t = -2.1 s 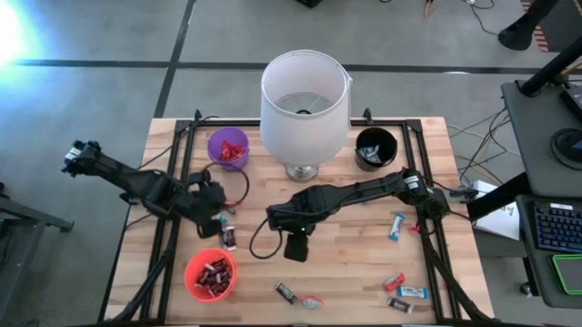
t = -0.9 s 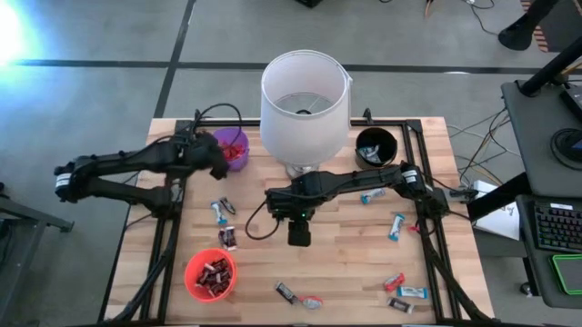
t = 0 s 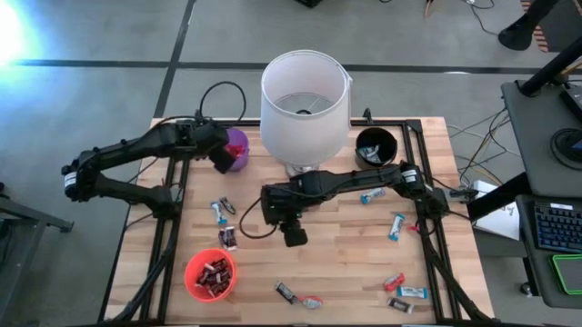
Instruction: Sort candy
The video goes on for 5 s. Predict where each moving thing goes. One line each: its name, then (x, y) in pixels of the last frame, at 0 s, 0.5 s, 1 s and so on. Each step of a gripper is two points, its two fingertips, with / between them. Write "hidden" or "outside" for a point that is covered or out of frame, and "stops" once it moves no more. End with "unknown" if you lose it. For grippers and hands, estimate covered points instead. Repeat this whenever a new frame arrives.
blue and white candy bar: hidden hidden hidden (286, 212) (286, 212) (286, 211) (284, 220) (300, 226) (311, 221) (322, 208) (336, 183)
robot's left gripper: (214, 141)/(220, 146) (211, 148)/(217, 153) (214, 154)/(219, 160) (215, 155)/(220, 161) (215, 155)/(220, 161) (215, 155)/(220, 161) (215, 155)/(220, 161) (215, 156)/(220, 162) (217, 160)/(221, 167) stops
robot's right gripper: (280, 228)/(278, 221) (274, 229)/(271, 221) (275, 221)/(273, 214) (281, 209)/(279, 202) (288, 211)/(286, 205) (290, 211)/(289, 209) (288, 222)/(288, 222) (307, 231)/(307, 230) (317, 233)/(317, 232) (331, 215)/(332, 214) (345, 191)/(345, 190)

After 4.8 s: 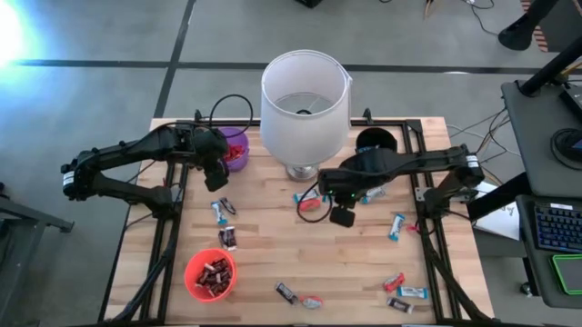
blue and white candy bar: (330, 193) (345, 166) (359, 150) (369, 137) (372, 138) (373, 150) (374, 157) (374, 157) (374, 157) (373, 157) hidden
robot's right gripper: (339, 201)/(339, 200) (352, 175)/(353, 175) (367, 158)/(368, 158) (377, 142)/(378, 141) (378, 139)/(379, 138) (379, 144)/(382, 140) (395, 152)/(399, 148) (402, 165)/(409, 160) (391, 177)/(396, 172) (387, 189)/(392, 184) (381, 198)/(383, 191)

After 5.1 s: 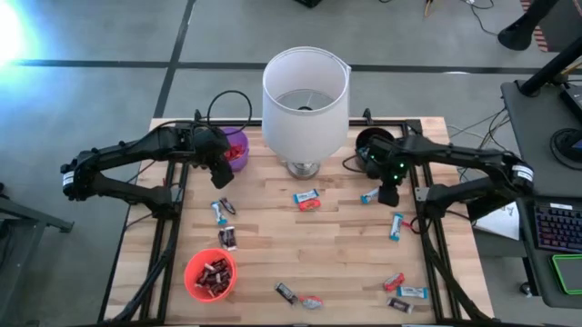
robot's right gripper: (381, 197)/(382, 189) (375, 196)/(375, 188) (375, 206)/(374, 198) (372, 204)/(372, 196) (370, 205)/(368, 197) (369, 203)/(368, 195) (369, 205)/(367, 197) (369, 203)/(367, 195) (370, 203)/(369, 195) (372, 200)/(372, 199) (357, 190)/(357, 189)

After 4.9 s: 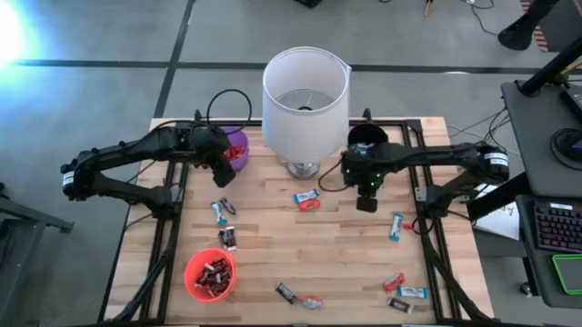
blue and white candy bar: (371, 190) hidden hidden hidden (362, 144) stops
robot's left gripper: (222, 156)/(229, 165) (222, 156)/(229, 165) (222, 156)/(229, 165) (222, 156)/(228, 165) (222, 156)/(228, 165) (223, 164)/(231, 174) (221, 181)/(224, 194) (224, 193)/(226, 206) (222, 198)/(224, 210) (225, 199)/(228, 211) (227, 201)/(230, 212)
robot's right gripper: (362, 194)/(362, 194) (356, 168)/(356, 168) (366, 138)/(366, 138) (367, 128)/(367, 128) (364, 130)/(368, 125) (373, 137)/(378, 132) stops

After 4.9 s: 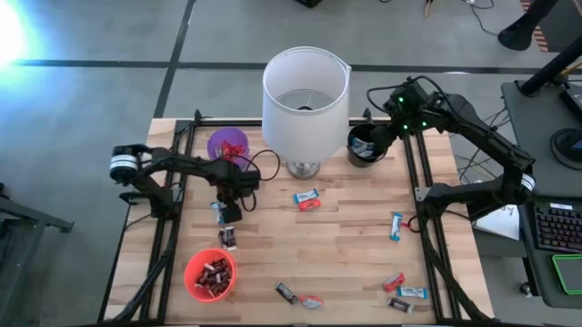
robot's left gripper: (227, 200)/(230, 212) (230, 203)/(231, 209) (230, 206)/(230, 206) (224, 215)/(224, 215) (224, 229)/(224, 229) (213, 258)/(213, 258) (207, 284)/(207, 284) (195, 272)/(196, 278) (210, 246)/(212, 254) (206, 216)/(209, 224) (198, 193)/(204, 198)
robot's right gripper: (375, 137)/(380, 134) (375, 137)/(380, 134) (375, 137)/(380, 134) (375, 137)/(380, 134) (375, 137)/(380, 134) (375, 137)/(380, 134) (375, 137)/(380, 133) (375, 138)/(380, 133) (371, 152)/(374, 147) (366, 172)/(368, 167) (358, 181)/(359, 175)

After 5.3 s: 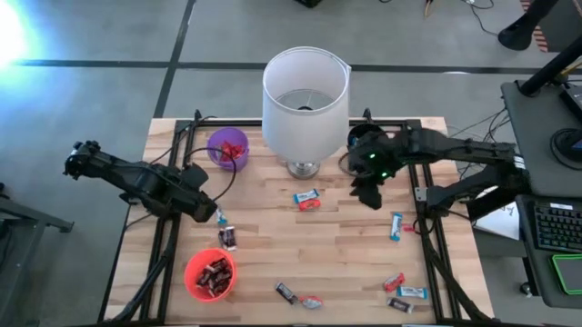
robot's right gripper: (350, 195)/(351, 188) (320, 200)/(320, 193) (308, 210)/(309, 204) (308, 225)/(308, 215) (310, 225)/(310, 215) (311, 214)/(310, 203) (312, 214)/(312, 204) (313, 210)/(313, 199) (315, 209)/(315, 200) (315, 204)/(315, 204) (308, 208)/(308, 208)

